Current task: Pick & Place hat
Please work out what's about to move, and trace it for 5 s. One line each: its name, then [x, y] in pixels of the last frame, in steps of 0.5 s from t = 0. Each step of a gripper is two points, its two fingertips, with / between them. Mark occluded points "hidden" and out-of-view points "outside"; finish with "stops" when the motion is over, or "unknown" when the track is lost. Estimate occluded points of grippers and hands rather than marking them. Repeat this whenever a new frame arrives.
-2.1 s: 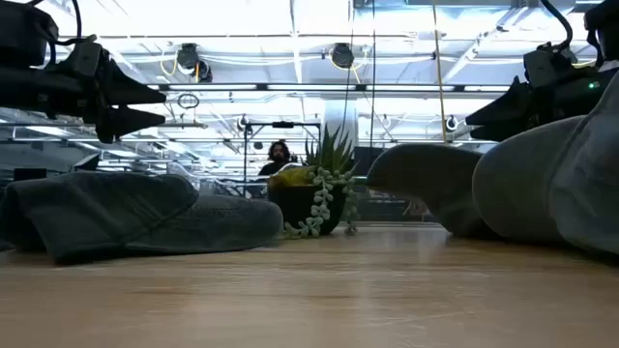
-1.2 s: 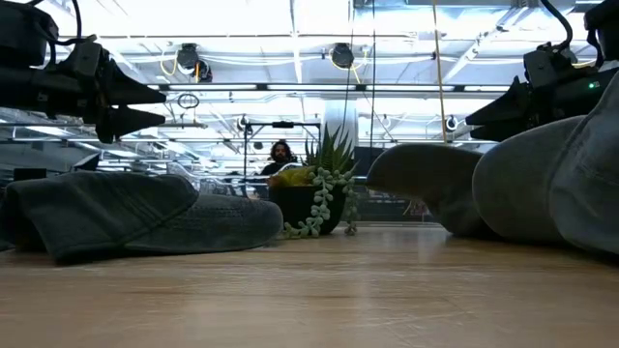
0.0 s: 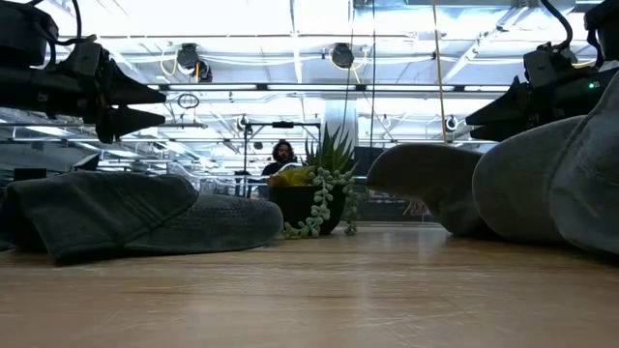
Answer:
robot's right gripper: [471, 130]/[475, 139] [471, 129]/[475, 138] [468, 114]/[472, 132] [460, 42]/[461, 69] outside/[458, 22] outside outside outside outside/[452, 13] [427, 13]/[438, 34] [428, 42]/[436, 62]

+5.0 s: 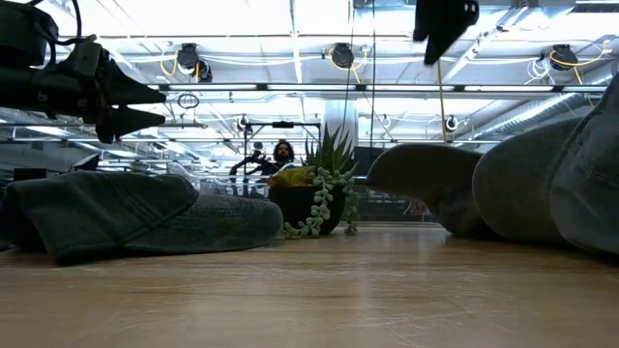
gray baseball cap: [457, 189] [457, 189] [457, 189] [457, 190] [453, 167] [443, 107] [410, 71] [371, 41] [345, 21] [340, 16] [326, 0]
robot's left gripper: [167, 122]/[167, 101] [167, 122]/[167, 101] [167, 122]/[167, 101] [167, 122]/[167, 101] [167, 122]/[167, 101] [167, 122]/[167, 101] [167, 122]/[167, 101] [167, 122]/[167, 101] [167, 120]/[167, 99] [168, 89]/[163, 58] [186, 41]/[182, 5]
robot's right gripper: [428, 42]/[436, 62] [445, 108]/[448, 118] [447, 152]/[450, 152] [447, 159]/[448, 159] [464, 138]/[464, 138] [434, 54]/[434, 54] outside outside outside outside outside

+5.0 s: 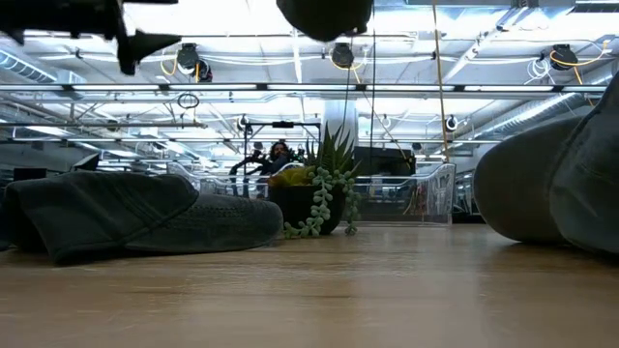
gray baseball cap: [326, 0] [322, 0] [323, 0] [326, 0] [327, 0] hidden hidden [259, 0] [206, 36] [208, 80] [196, 124]
robot's left gripper: [186, 41]/[182, 5] outside outside outside outside outside outside outside outside [222, 34]/[223, 33] [214, 86]/[215, 85]
robot's right gripper: outside outside outside outside outside outside outside outside outside outside/[448, 7] outside/[441, 18]

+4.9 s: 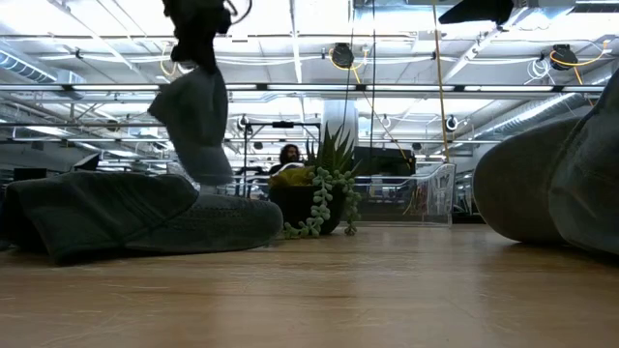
gray baseball cap: [195, 120] [196, 141] [197, 163] [198, 164] [200, 159] [200, 159] [203, 161] [206, 162] [209, 164] stops
robot's left gripper: [213, 75]/[214, 74] [213, 119]/[214, 118] [207, 126]/[209, 125] [211, 124]/[213, 124] [216, 122]/[228, 111] [177, 97]/[199, 86] [157, 94]/[169, 89] [154, 139]/[154, 139] [182, 160]/[183, 160] [183, 173]/[183, 173] [192, 146]/[195, 145]

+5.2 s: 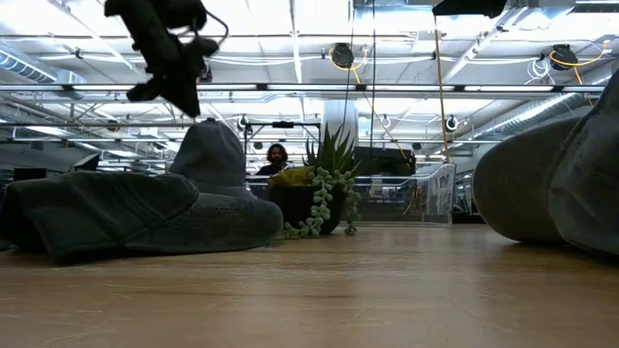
robot's left gripper: [195, 119]/[199, 117] [193, 42]/[193, 41] outside outside outside outside outside outside outside outside outside
robot's right gripper: outside/[436, 9] outside/[436, 9] outside/[433, 3] outside/[433, 3] outside outside outside stops

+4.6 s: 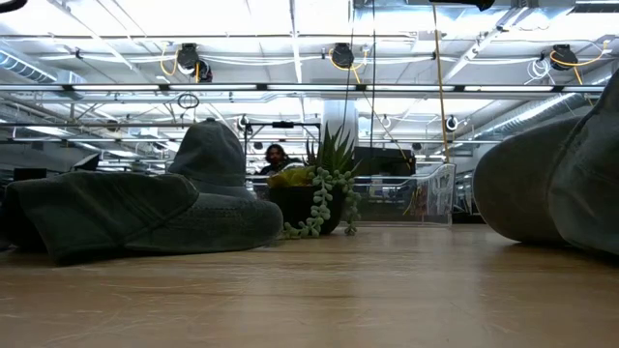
gray baseball cap: hidden [17, 46] [84, 30] [174, 13] [222, 11] [266, 11] [309, 17] [319, 16] [337, 13] [377, 5] hidden
robot's left gripper: outside outside outside [173, 4]/[173, 4] outside outside outside outside outside outside outside

